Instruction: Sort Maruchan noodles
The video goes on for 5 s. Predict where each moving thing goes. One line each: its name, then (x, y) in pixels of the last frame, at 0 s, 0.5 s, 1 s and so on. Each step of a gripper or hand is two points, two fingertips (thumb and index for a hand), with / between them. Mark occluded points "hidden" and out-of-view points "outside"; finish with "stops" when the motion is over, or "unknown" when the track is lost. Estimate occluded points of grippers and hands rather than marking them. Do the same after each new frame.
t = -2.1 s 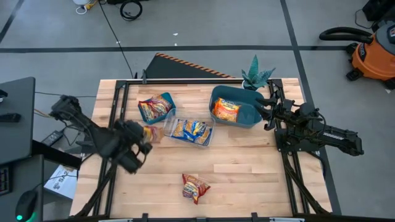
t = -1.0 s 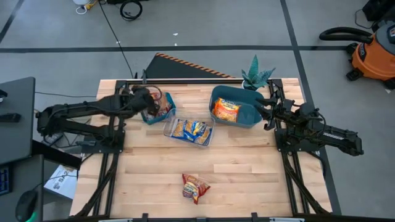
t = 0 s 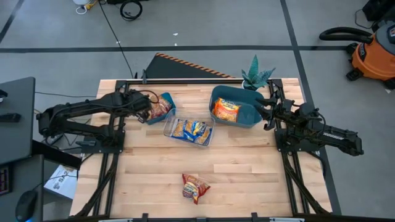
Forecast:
robot's left gripper: (135, 106)/(136, 106) (130, 95)/(134, 97) (141, 97)/(144, 100) (143, 96)/(147, 99) (145, 97)/(148, 100) (169, 129)/(172, 133) (181, 171)/(183, 176) (183, 175)/(182, 181) (183, 170)/(180, 178) (185, 173)/(182, 181) (184, 176)/(183, 179)

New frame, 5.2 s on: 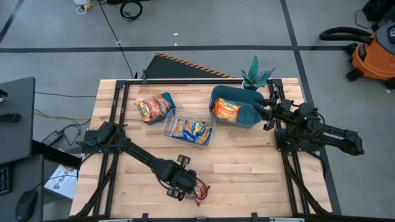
red Maruchan noodle packet: (195, 190) hidden (170, 133) (161, 103) (165, 91) (164, 97) (163, 104) stops
robot's left gripper: (185, 177)/(185, 177) (177, 160)/(176, 160) (171, 132)/(171, 132) (158, 87)/(158, 87) (160, 80)/(160, 80) (151, 105)/(151, 105) (146, 106)/(147, 107) (160, 90)/(161, 91) (159, 98)/(159, 99) (168, 98)/(168, 98) (167, 129)/(167, 129)

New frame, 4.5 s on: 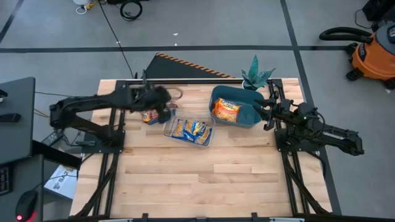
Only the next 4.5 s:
human hand: outside outside outside outside outside outside outside outside (3, 216)/(16, 197) (12, 206)/(23, 192)
robot's left gripper: (167, 101)/(167, 101) (167, 131)/(167, 131) (166, 138)/(166, 138) (159, 139)/(159, 139) (153, 146)/(153, 146) stops

